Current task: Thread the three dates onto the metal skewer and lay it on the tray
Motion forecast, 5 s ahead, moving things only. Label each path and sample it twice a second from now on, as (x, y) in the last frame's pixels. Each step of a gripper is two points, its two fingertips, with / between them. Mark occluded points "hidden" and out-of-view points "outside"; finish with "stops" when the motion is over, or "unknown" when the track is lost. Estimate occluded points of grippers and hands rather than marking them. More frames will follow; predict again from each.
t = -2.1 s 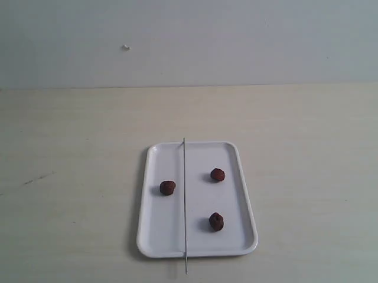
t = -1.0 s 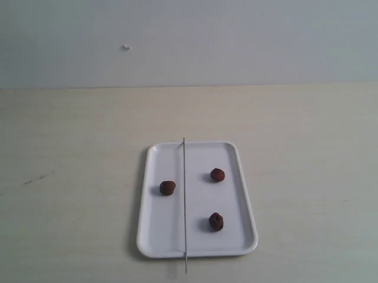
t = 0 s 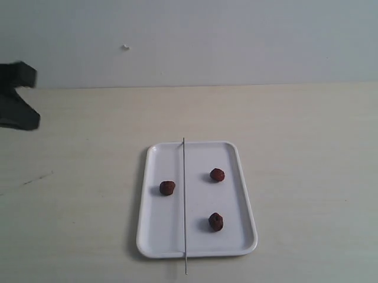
thin metal skewer: (185, 204) (185, 204) (185, 204) (185, 204) (178, 196) (163, 175) (147, 155) (117, 149) (67, 165) (76, 163) (62, 193)
robot's left gripper: (42, 127)/(42, 127) (177, 193)/(177, 193) (179, 210)/(199, 212) (173, 220)/(203, 223) (176, 221)/(204, 223) (189, 222)/(191, 222) (183, 192)/(185, 193) (114, 180)/(116, 181) (54, 185)/(56, 186) (51, 184)/(51, 185) (33, 227)/(33, 229)

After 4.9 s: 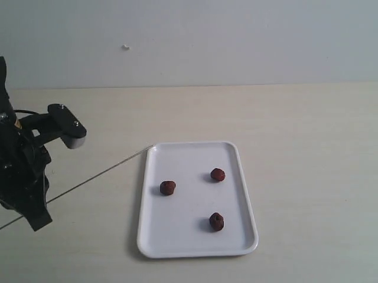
thin metal skewer: (67, 192) (40, 197) (39, 192) (40, 191) (40, 191) (40, 191) (40, 191) (40, 191) (58, 166) (81, 123) (77, 112)
dark brown date: (168, 187) (168, 187) (168, 187) (168, 187) (168, 187) (168, 187) (168, 187) (168, 187) (172, 135) hidden hidden
robot's left gripper: (40, 216)/(41, 217) (11, 222)/(11, 223) (11, 217)/(12, 218) (13, 216)/(14, 217) (14, 216)/(15, 217) (14, 216)/(15, 217) (14, 216)/(15, 217) (15, 215)/(16, 216) (34, 189)/(35, 190) (60, 140)/(61, 142) (57, 128)/(58, 129)
robot's right gripper: outside (232, 79)/(234, 78) (163, 177)/(177, 159) (159, 196)/(173, 176) (160, 200)/(174, 180) (159, 199)/(171, 183) (161, 197)/(170, 185) (161, 196)/(170, 186) (164, 135)/(173, 132) (173, 87)/(180, 90) (166, 64)/(173, 69)

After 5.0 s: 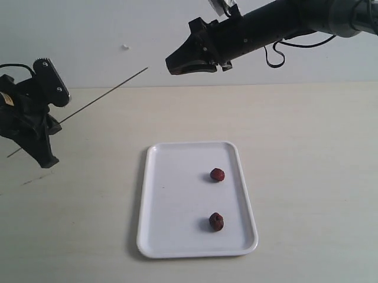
thin metal skewer: (77, 112) (88, 102) (96, 99) (99, 98) (105, 97) (113, 84) (120, 80) (135, 77) (141, 68) (143, 57) (125, 51)
dark brown date: hidden hidden hidden hidden hidden hidden hidden hidden (165, 47) (161, 39) (125, 55)
robot's left gripper: (57, 128)/(58, 129) (67, 119)/(68, 120) (75, 115)/(75, 117) (75, 115)/(76, 116) (85, 116)/(86, 118) (88, 100)/(89, 101) (96, 95)/(97, 97) (119, 96)/(120, 98) (124, 87)/(125, 88) (124, 82)/(125, 83) (119, 73)/(120, 74)
robot's right gripper: (166, 64)/(173, 69) (164, 52)/(171, 59) (164, 51)/(171, 59) (164, 51)/(170, 59) (164, 50)/(171, 58) (167, 50)/(173, 57) (161, 52)/(168, 60) (159, 51)/(165, 59) (153, 45)/(170, 65) (203, 44)/(224, 53) (221, 64)/(242, 66)

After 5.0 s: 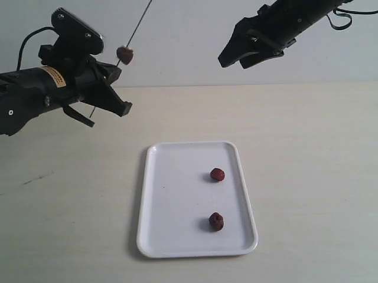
thin metal skewer: (125, 51) (106, 113) (66, 128) (63, 122) (63, 121) (63, 119) stops
dark brown date: (125, 55) (100, 119) (65, 130) (58, 127) (59, 126) (60, 124) (60, 123) (60, 123) stops
robot's left gripper: (119, 73)/(120, 74) (90, 127)/(90, 128) (47, 139)/(48, 140) (47, 136)/(48, 137) (48, 136)/(49, 137) (49, 134)/(50, 135) (49, 134)/(50, 135) (49, 133)/(50, 134) stops
robot's right gripper: (221, 64)/(242, 66) (205, 109)/(225, 94) (224, 146)/(244, 128) (244, 153)/(228, 129) (248, 151)/(224, 130) (242, 151)/(217, 130) (246, 158)/(220, 137) (230, 172)/(204, 151) (230, 181)/(204, 161) (231, 187)/(206, 169) (225, 183)/(213, 174)

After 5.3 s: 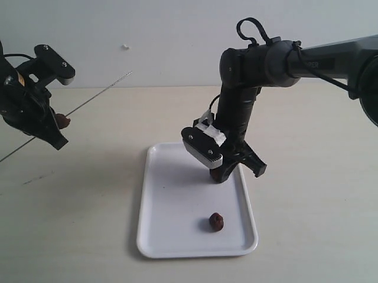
thin metal skewer: (64, 117) (64, 117) (71, 113) (76, 112) (97, 115) (114, 112) (120, 106) (121, 107) (122, 111) (126, 114) (132, 113)
dark brown date: (61, 121) (62, 120) (67, 117) (72, 117) (93, 121) (109, 119) (113, 114) (115, 116) (118, 119) (122, 121) (128, 121)
dark red date: (216, 175) hidden hidden hidden hidden hidden hidden (181, 47) stops
robot's left gripper: (51, 131)/(52, 132) (52, 130)/(52, 131) (58, 127)/(59, 128) (61, 128)/(63, 128) (89, 135)/(90, 136) (103, 127)/(104, 128) (106, 127)/(107, 127) (108, 129)/(109, 130) (112, 129)/(113, 130) (117, 133)/(118, 133) (124, 134)/(125, 134)
robot's right gripper: (222, 183)/(215, 176) (214, 179)/(209, 171) (179, 145)/(183, 138) (163, 80)/(172, 84) (170, 47)/(177, 55) (170, 46)/(177, 54) (170, 42)/(176, 51) stops

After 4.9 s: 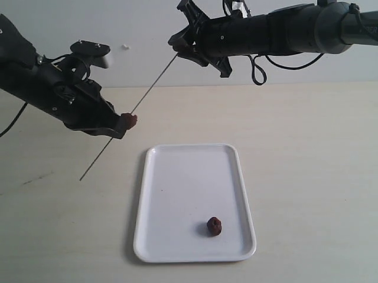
thin metal skewer: (132, 113) (135, 116) (139, 115) (140, 110) (139, 107) (139, 105) (140, 97) (140, 89) (137, 88) (134, 87) (125, 82)
dark brown date: (128, 121) (132, 124) (135, 124) (136, 120) (135, 117) (134, 115) (134, 107) (134, 98) (132, 97) (130, 95) (120, 90)
dark red date: (180, 47) (180, 47) (180, 47) hidden hidden hidden hidden hidden hidden (147, 69) (136, 65)
robot's left gripper: (123, 134)/(124, 134) (130, 139)/(131, 140) (132, 137)/(133, 138) (133, 133)/(134, 134) (133, 130)/(134, 131) (132, 128)/(133, 129) (131, 119)/(132, 120) (134, 104)/(135, 105) (138, 92)/(139, 92) (136, 105)/(137, 106) (114, 92)/(115, 92)
robot's right gripper: (169, 40)/(179, 53) (169, 40)/(179, 53) (170, 40)/(178, 52) (170, 40)/(178, 52) (170, 41)/(178, 51) (171, 41)/(178, 51) (169, 41)/(176, 51) (158, 44)/(166, 54) (147, 46)/(157, 59) (175, 44)/(192, 64) (210, 95)/(226, 85)

